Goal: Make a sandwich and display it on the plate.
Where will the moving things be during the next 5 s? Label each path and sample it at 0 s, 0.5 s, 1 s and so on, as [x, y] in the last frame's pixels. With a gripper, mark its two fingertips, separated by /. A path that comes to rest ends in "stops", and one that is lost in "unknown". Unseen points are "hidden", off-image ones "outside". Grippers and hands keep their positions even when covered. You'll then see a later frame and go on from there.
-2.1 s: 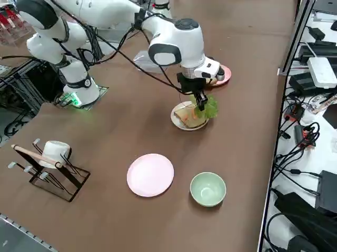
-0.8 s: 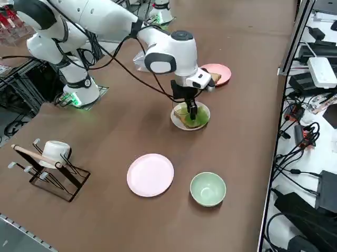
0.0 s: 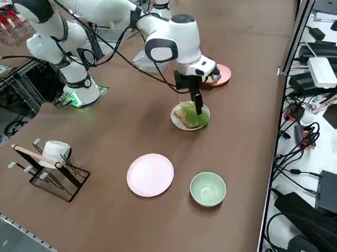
slice of bread: [209, 78] [209, 78] [209, 78] [209, 78] [209, 78] [208, 78] [208, 78] [208, 77] [210, 74] [212, 71] [208, 73]
gripper: [200, 113]/[194, 101] [208, 94]/[205, 80] [203, 91]/[204, 77] [202, 94]/[206, 80] [203, 92]/[209, 78] [204, 89]/[209, 78] [204, 89]/[208, 80] [206, 85]/[207, 81] [208, 80]/[208, 79] [210, 75]/[211, 73] [209, 67]/[210, 66]

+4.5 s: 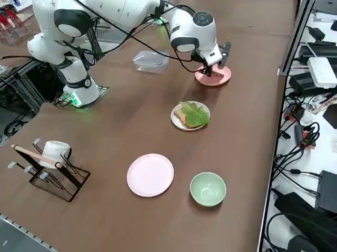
slice of bread: [212, 71] [208, 73] [205, 75] [200, 81] [194, 91] [188, 102] [187, 105] [187, 107] [187, 108] [188, 109] [188, 111]
gripper: [210, 75]/[211, 73] [209, 67]/[210, 66] [208, 65]/[208, 64] [202, 86]/[201, 84] [195, 94]/[194, 93] [193, 98]/[192, 97] [191, 100]/[190, 99] [191, 102]/[190, 100] [192, 101]/[191, 99] [193, 106]/[189, 99] [195, 110]/[187, 95]

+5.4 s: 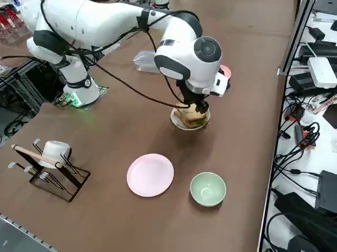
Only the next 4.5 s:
gripper: [198, 111]/[189, 94] [202, 110]/[193, 92] [204, 99]/[199, 79] [201, 72]/[200, 53] [188, 49]/[192, 34] [180, 44]/[188, 31] [170, 44]/[180, 30] [163, 36]/[175, 23] [159, 31]/[171, 19] [164, 27]/[173, 15]

